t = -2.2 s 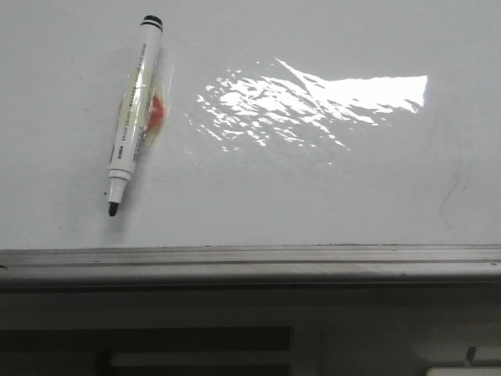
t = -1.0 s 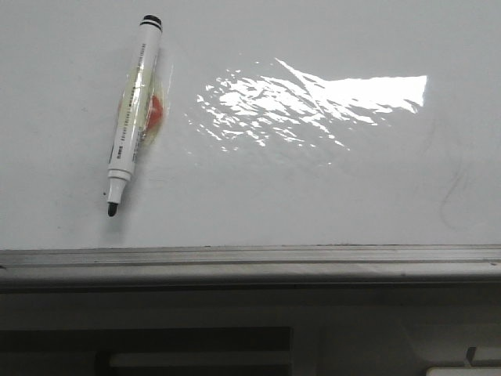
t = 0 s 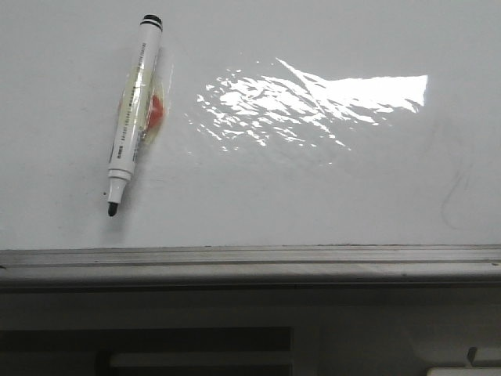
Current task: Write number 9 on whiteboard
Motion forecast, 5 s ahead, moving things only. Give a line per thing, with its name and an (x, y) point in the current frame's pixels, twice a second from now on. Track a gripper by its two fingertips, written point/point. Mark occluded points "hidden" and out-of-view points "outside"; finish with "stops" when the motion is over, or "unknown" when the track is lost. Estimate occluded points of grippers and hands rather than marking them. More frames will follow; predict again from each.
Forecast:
white marker with red magnet: (135, 112) (135, 112) (135, 112) (135, 112) (135, 112) (135, 112) (135, 112) (140, 111) (170, 95) (233, 111) (240, 118)
left gripper: outside outside outside outside outside (117, 104)/(98, 98) (162, 157)/(126, 138) (153, 173)/(125, 156) (164, 169)/(136, 153) (196, 196)/(171, 159) (201, 205)/(176, 162)
right gripper: outside outside outside outside outside outside outside outside outside (319, 50)/(382, 72) (259, 83)/(309, 91)

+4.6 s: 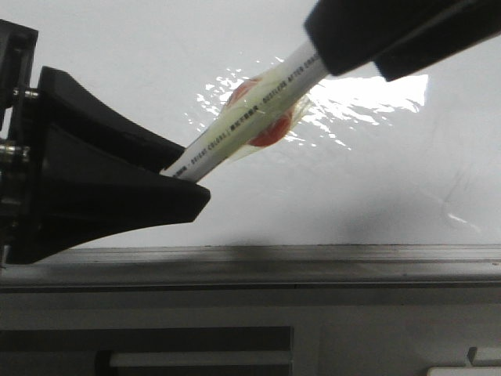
white marker with red magnet: (247, 116) (239, 119) (261, 53) (273, 0) (262, 0) (269, 31) (253, 57) (218, 68) (213, 65) (165, 52) (99, 88)
left gripper: (203, 204)/(179, 161) (200, 205)/(175, 163) outside outside outside outside outside (198, 149)/(168, 110) (196, 145)/(167, 113) (168, 120)/(135, 102) (123, 139)/(79, 70)
right gripper: (319, 50)/(382, 72) (244, 92)/(291, 96) outside outside outside (266, 28)/(304, 39) (245, 31)/(286, 43) (210, 35)/(258, 49) (204, 31)/(252, 47) (160, 20)/(268, 53) (158, 21)/(274, 58)

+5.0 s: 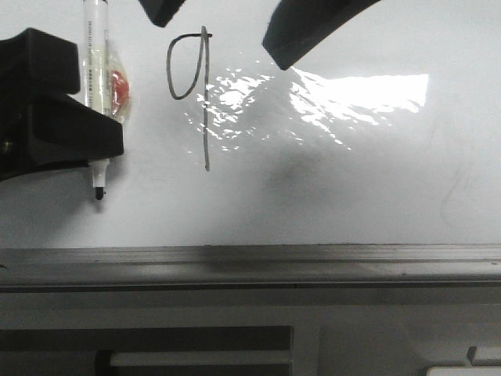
white marker with red magnet: (99, 88) (99, 98) (99, 109) (101, 120) stops
left gripper: (123, 139)/(79, 70) (124, 148)/(80, 78) (124, 157)/(81, 85) (131, 132)/(77, 153) outside outside outside outside outside outside outside
right gripper: (158, 21)/(274, 58) (161, 27)/(279, 63) (164, 32)/(284, 67) (179, 38)/(291, 66) outside outside outside outside outside outside outside

